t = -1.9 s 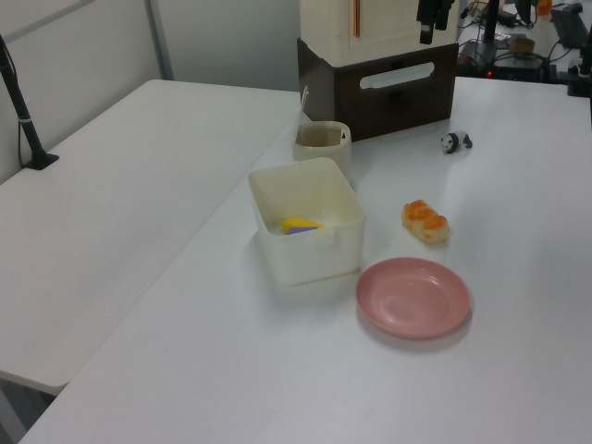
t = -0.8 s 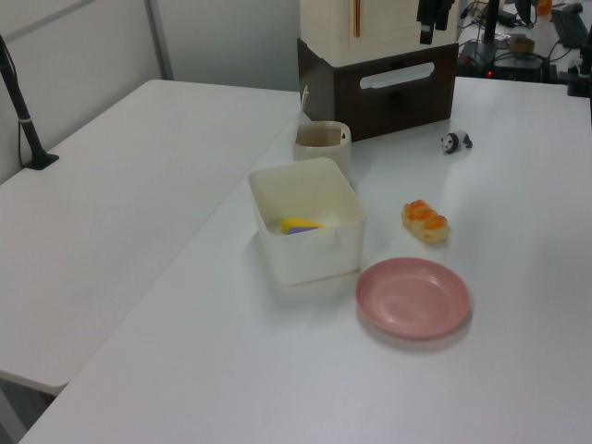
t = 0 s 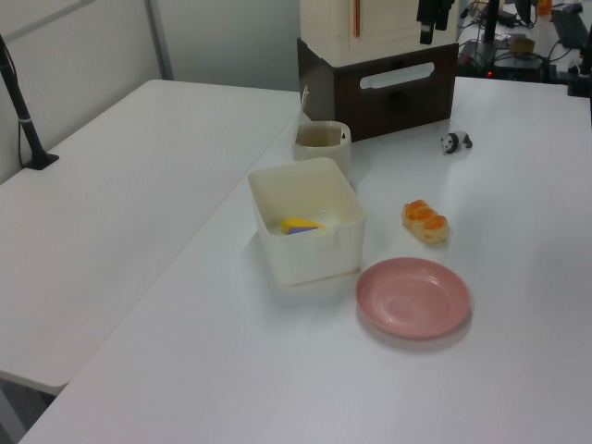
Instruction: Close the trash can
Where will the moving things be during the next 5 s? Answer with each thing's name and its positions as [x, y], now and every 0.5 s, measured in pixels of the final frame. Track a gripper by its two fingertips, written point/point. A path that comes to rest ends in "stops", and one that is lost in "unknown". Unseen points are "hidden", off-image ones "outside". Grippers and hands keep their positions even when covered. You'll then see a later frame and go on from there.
gripper: [440, 31]/[425, 44] [440, 31]/[425, 44] [440, 31]/[425, 44] [438, 34]/[426, 45] [412, 57]/[411, 58] [364, 64]/[364, 64] [332, 57]/[332, 57] [313, 78]/[313, 78] [310, 79]/[309, 79] [304, 76]/[304, 76] [298, 88]/[298, 88]

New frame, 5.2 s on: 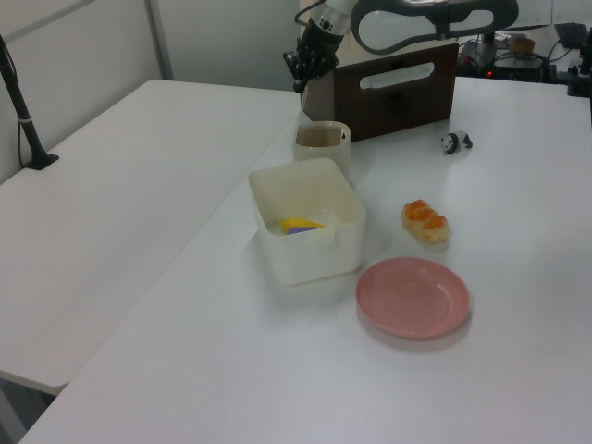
cream trash can lid: [301, 113] [302, 113] [305, 115] [310, 119] [316, 124] [318, 130] [321, 134] stops
gripper: [298, 89]/[297, 89] [301, 94]/[300, 94] [304, 98]/[303, 98] [317, 97]/[317, 97] [331, 106]/[330, 106] [336, 116]/[335, 116] [341, 129]/[340, 129] [340, 130]/[340, 130] [339, 125]/[339, 126] [348, 92]/[348, 92] [388, 74]/[388, 74]

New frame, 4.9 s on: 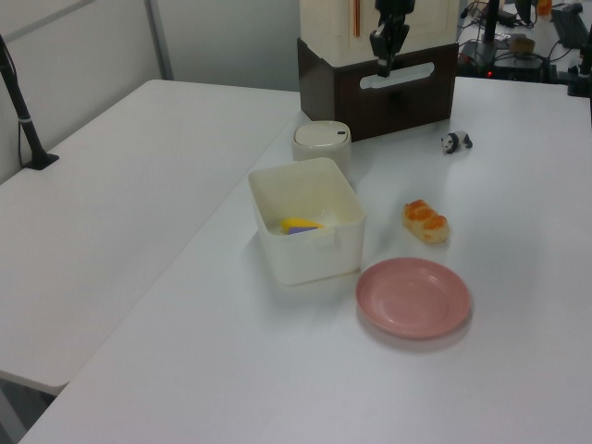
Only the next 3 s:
gripper: [384, 76]/[383, 76] [409, 60]/[408, 61] [419, 50]/[409, 56] [425, 20]/[411, 29] [435, 12]/[421, 20] [433, 18]/[421, 28] [433, 21]/[420, 30]

